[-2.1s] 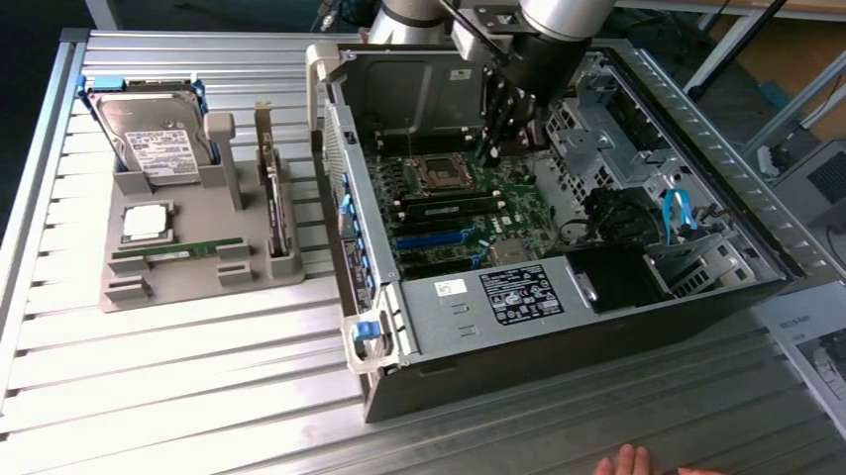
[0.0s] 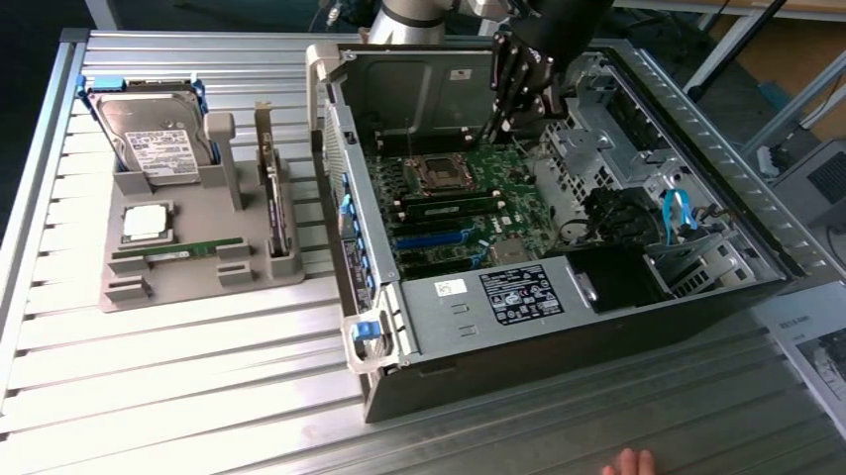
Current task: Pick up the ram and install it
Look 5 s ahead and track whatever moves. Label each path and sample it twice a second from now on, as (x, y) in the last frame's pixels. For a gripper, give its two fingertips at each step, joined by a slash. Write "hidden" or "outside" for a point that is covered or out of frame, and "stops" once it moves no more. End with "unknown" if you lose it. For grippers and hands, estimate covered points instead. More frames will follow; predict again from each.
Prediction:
gripper: (473, 144)/(476, 150) (473, 144)/(476, 150) (475, 146)/(475, 147) (476, 147)/(476, 147) (487, 147)/(487, 147) (500, 147)/(500, 147) (502, 146)/(502, 147) (508, 146)/(508, 146) stops

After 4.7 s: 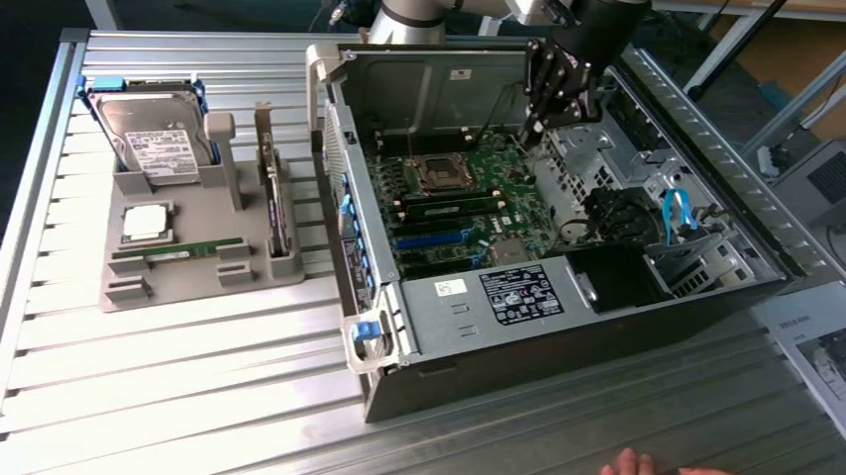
gripper: (509, 148)/(509, 148) (507, 154)/(508, 154) (506, 159)/(506, 159) (503, 167)/(503, 167) (499, 174)/(500, 174) (497, 180)/(497, 180) (493, 188)/(493, 188) (490, 195)/(490, 195) (489, 198)/(489, 198) stops

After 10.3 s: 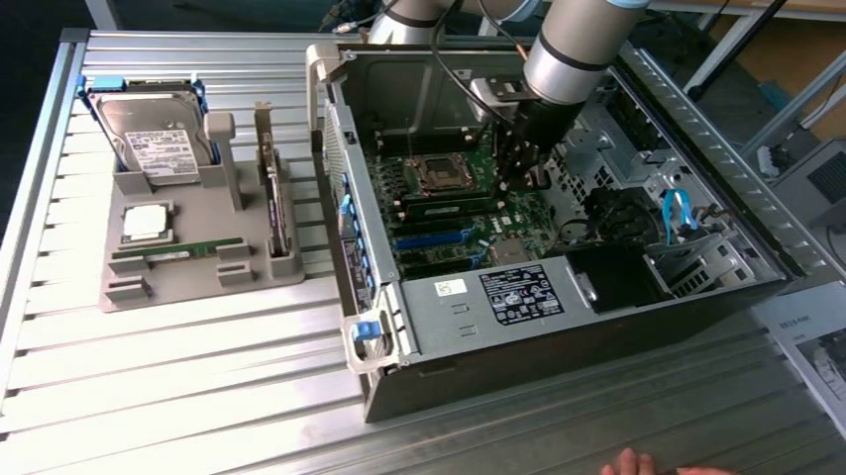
gripper: (482, 206)/(482, 206) (481, 206)/(481, 207) (481, 207)/(481, 207) (481, 207)/(481, 207) (481, 207)/(481, 207) (483, 202)/(483, 202) (484, 200)/(484, 200) (476, 201)/(476, 201) (465, 202)/(465, 202) (455, 203)/(455, 203) (445, 204)/(445, 204)

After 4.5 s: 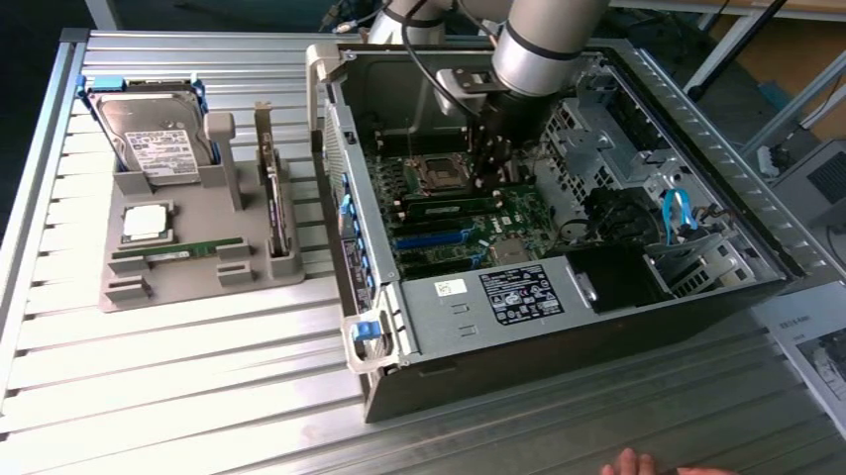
gripper: (455, 203)/(455, 203) (445, 204)/(445, 204) (436, 205)/(436, 205) (428, 206)/(428, 206) (427, 207)/(427, 207) stops

